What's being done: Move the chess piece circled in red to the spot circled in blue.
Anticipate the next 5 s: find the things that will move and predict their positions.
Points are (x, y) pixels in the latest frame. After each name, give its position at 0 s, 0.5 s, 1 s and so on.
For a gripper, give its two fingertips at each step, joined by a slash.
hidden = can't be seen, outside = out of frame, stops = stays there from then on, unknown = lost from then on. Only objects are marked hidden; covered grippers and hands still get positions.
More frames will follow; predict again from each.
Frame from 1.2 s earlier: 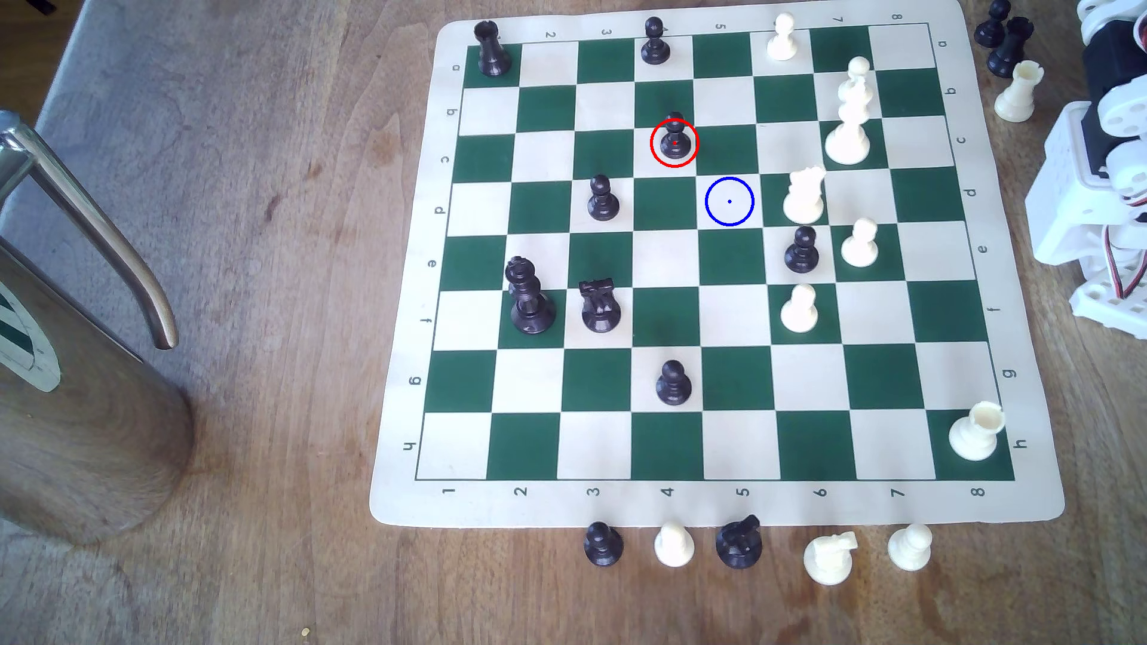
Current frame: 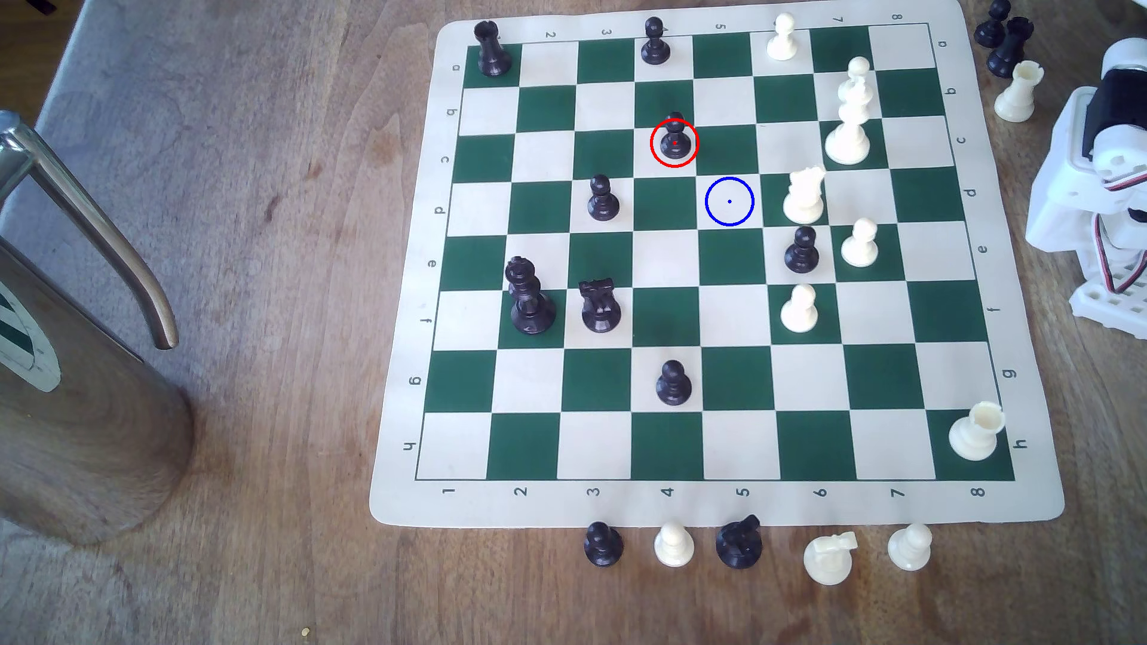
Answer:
black pawn: (676, 136) (676, 136) (676, 136) (676, 136) (676, 136) (676, 136) (676, 136) (679, 135) (688, 131) (671, 101) (710, 118)
gripper: outside outside (776, 29)/(779, 25) (695, 60)/(706, 50) (671, 90)/(695, 73) (656, 117)/(677, 101) (656, 129)/(677, 113) (662, 134)/(677, 122) (662, 133)/(667, 129) (632, 80)/(636, 77) (697, 135)/(701, 131)

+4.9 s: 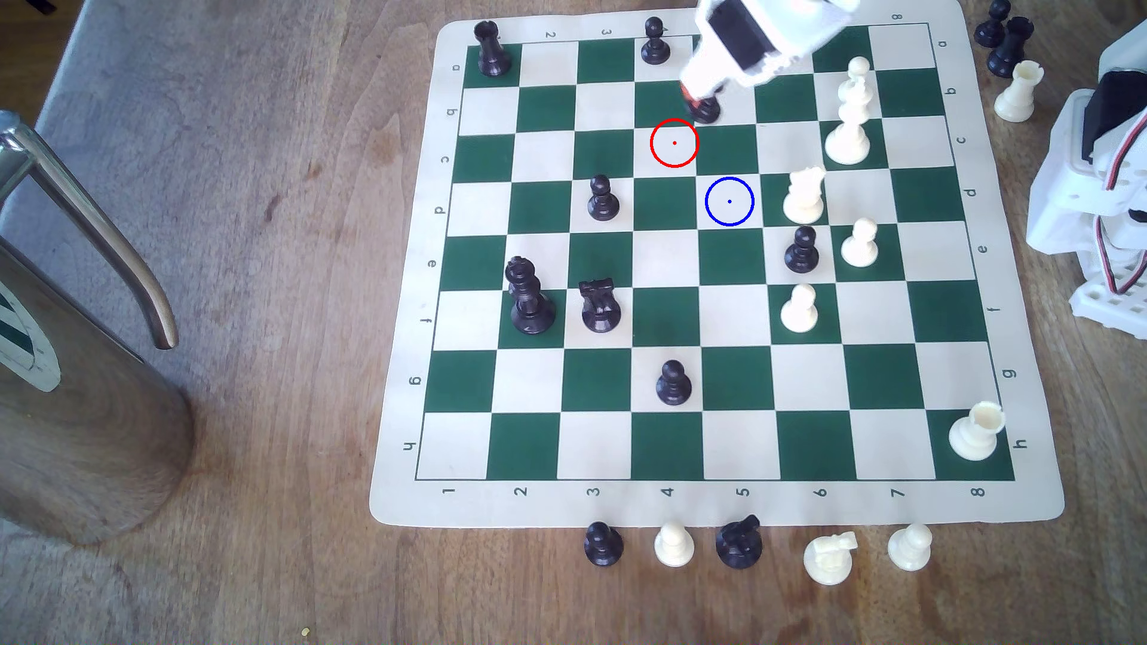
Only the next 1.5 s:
black pawn: (703, 102) (742, 179) (742, 193) (732, 195)
gripper: (680, 103)/(684, 99) (715, 182)/(719, 178) (722, 198)/(725, 194) (704, 198)/(708, 194)

